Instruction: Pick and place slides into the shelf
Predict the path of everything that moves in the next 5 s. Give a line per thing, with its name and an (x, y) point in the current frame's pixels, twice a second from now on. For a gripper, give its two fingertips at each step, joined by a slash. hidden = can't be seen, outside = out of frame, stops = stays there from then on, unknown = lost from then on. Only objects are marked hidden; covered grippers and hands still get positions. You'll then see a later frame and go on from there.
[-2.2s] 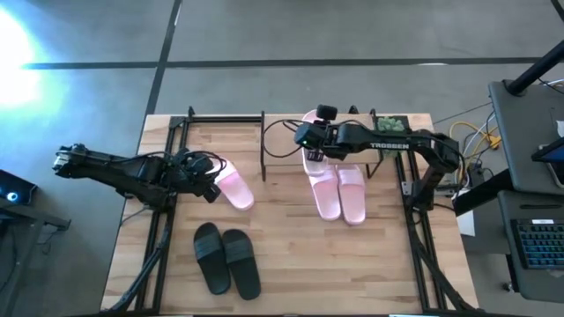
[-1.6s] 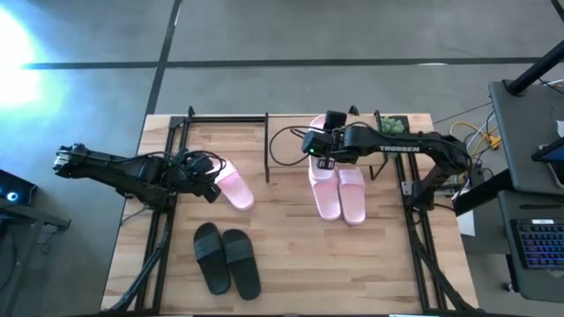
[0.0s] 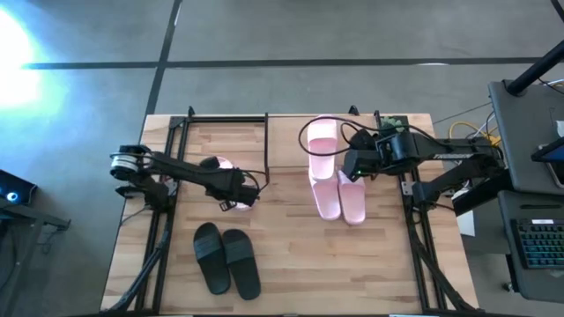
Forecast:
pink slide sandal: (232, 183) (229, 179) (228, 174) (244, 166) (259, 158) (295, 143) (333, 136) (352, 140) (350, 140) (348, 139) (346, 142)
robot's left gripper: (220, 179)/(222, 185) (222, 168)/(224, 174) (226, 164)/(226, 165) (220, 160)/(220, 160) (247, 140)/(247, 140) (291, 127)/(291, 127) (329, 117)/(329, 117) (347, 120)/(347, 120) (342, 124)/(342, 124) (339, 122)/(339, 122) (342, 120)/(345, 127)
robot's right gripper: (354, 152)/(362, 145) (353, 154)/(362, 146) (353, 153)/(362, 146) (353, 153)/(362, 146) (364, 130)/(374, 126) (375, 120)/(384, 119) (396, 109)/(404, 109) (400, 107)/(408, 107) (398, 107)/(406, 108) (397, 108)/(405, 108) (392, 114)/(400, 114)

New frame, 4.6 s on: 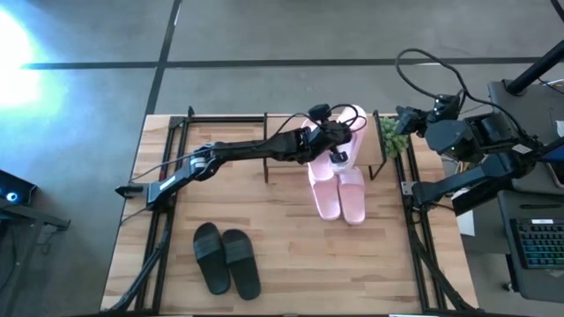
pink slide sandal: (348, 138) (345, 143) (345, 143) (345, 143) (345, 143) (345, 143) (345, 142) (344, 142) (340, 142) stops
robot's left gripper: (340, 121)/(340, 121) (340, 118)/(344, 127) (314, 131)/(318, 142) (293, 153)/(296, 161) (295, 145)/(295, 145) (297, 147)/(297, 147) (303, 138)/(303, 138) (296, 136)/(296, 136) (295, 135)/(295, 135) (293, 137)/(293, 137) (303, 147)/(303, 147)
robot's right gripper: (397, 108)/(405, 109) (389, 117)/(397, 117) (381, 142)/(389, 142) (382, 158)/(383, 158) (375, 152)/(375, 152) (366, 144)/(366, 144) (362, 143)/(362, 143) (364, 141)/(364, 141) (358, 135)/(358, 135) stops

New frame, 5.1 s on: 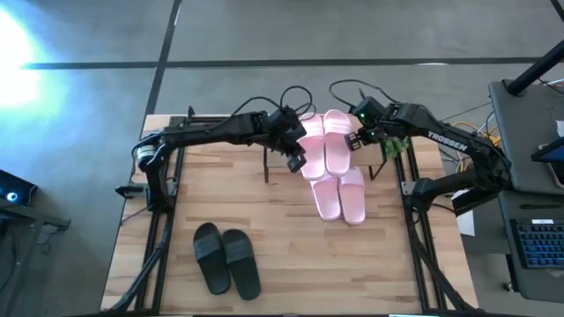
robot's left gripper: (304, 149)/(304, 149) (309, 142)/(309, 142) (310, 133)/(310, 133) (310, 137)/(310, 137) (290, 139)/(290, 139) (285, 149)/(285, 149) (291, 151)/(291, 151) (295, 153)/(295, 153) (290, 152)/(290, 152) stops
robot's right gripper: (360, 138)/(360, 138) (355, 147)/(355, 147) (357, 150)/(357, 150) (356, 154)/(356, 154) (325, 142)/(326, 142) (325, 134)/(325, 134) (319, 136)/(319, 135) (320, 131)/(320, 131) (351, 129)/(351, 129) (353, 137)/(353, 137) (349, 133)/(349, 133)

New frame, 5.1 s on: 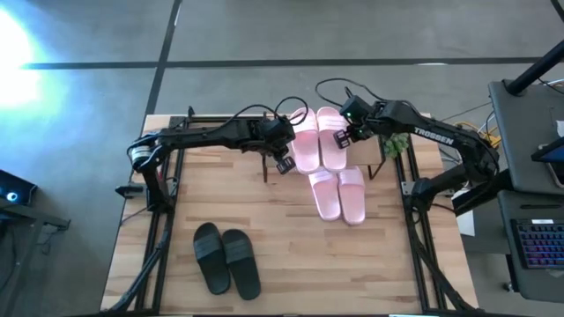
robot's left gripper: (287, 146)/(287, 146) (292, 135)/(292, 135) (278, 141)/(278, 141) (286, 173)/(286, 173) (268, 189)/(268, 189) (232, 221)/(232, 221) (209, 248)/(210, 257) (200, 254)/(203, 261) (199, 252)/(203, 259) (197, 244)/(201, 251) (199, 231)/(203, 237)
robot's right gripper: (351, 133)/(351, 133) (359, 133)/(360, 133) (371, 146)/(371, 146) (373, 178)/(373, 178) (365, 215)/(365, 215) (341, 236)/(341, 236) (335, 244)/(339, 241) (344, 242)/(351, 234) (346, 242)/(353, 233) stops

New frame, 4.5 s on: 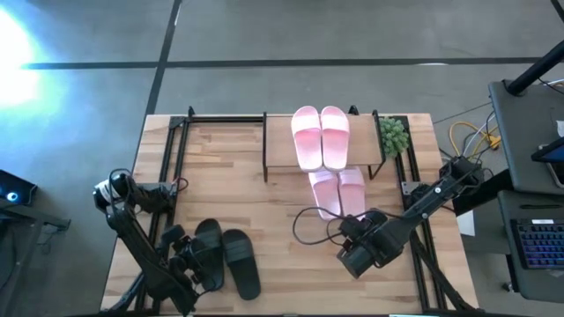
black slide sandal: (210, 254) (210, 254) (210, 254) (210, 254) (210, 254) (209, 252) (207, 245) (206, 239) (207, 237) (220, 238) (260, 220)
robot's left gripper: (197, 244)/(201, 251) (199, 231)/(203, 237) (206, 230)/(206, 231) (208, 232)/(208, 232) (207, 255)/(208, 260) (208, 246)/(210, 255) (208, 242)/(211, 251) (206, 233)/(207, 233) (205, 231)/(205, 232) (218, 223)/(218, 223) (266, 202)/(266, 202)
robot's right gripper: (348, 240)/(355, 231) (348, 238)/(355, 230) (350, 237)/(357, 228) (349, 226)/(357, 218) (352, 223)/(360, 215) (355, 223)/(363, 215) (358, 223)/(366, 215) (357, 222)/(366, 215) (357, 222)/(366, 215) (357, 222)/(366, 215) (359, 202)/(367, 197)

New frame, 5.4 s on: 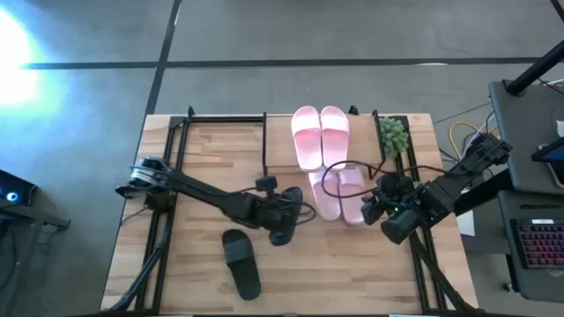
black slide sandal: (286, 216) (279, 210) stops
robot's left gripper: (288, 200)/(288, 200) (284, 195)/(284, 195) (283, 194)/(283, 200) (274, 199)/(276, 209) (248, 249)/(247, 259) (241, 268)/(242, 277) (239, 264)/(240, 273) (240, 262)/(241, 270) (237, 250)/(239, 257) (235, 243)/(236, 246) (253, 232)/(253, 232)

